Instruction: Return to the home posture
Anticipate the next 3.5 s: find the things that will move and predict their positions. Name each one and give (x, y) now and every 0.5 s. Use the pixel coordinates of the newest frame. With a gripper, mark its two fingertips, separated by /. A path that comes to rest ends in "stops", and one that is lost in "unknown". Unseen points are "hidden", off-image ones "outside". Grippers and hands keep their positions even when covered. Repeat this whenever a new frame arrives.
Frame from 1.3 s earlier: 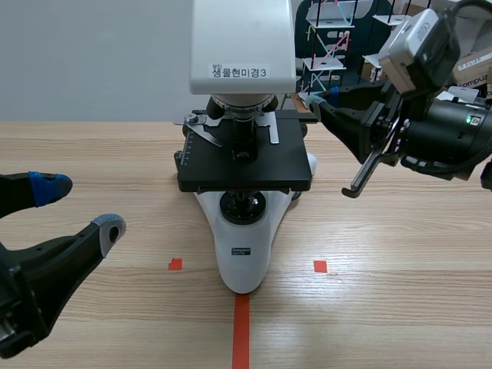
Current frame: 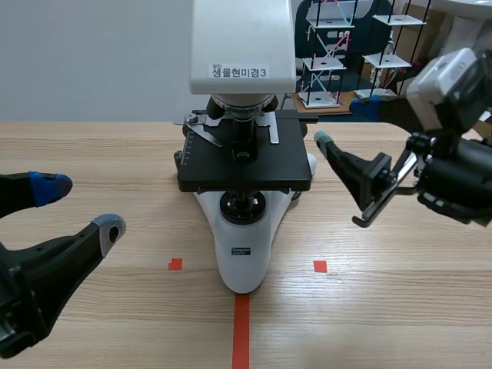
robot's right gripper: (327, 138)/(359, 107) (351, 213)/(426, 150) (350, 233)/(429, 170) stops

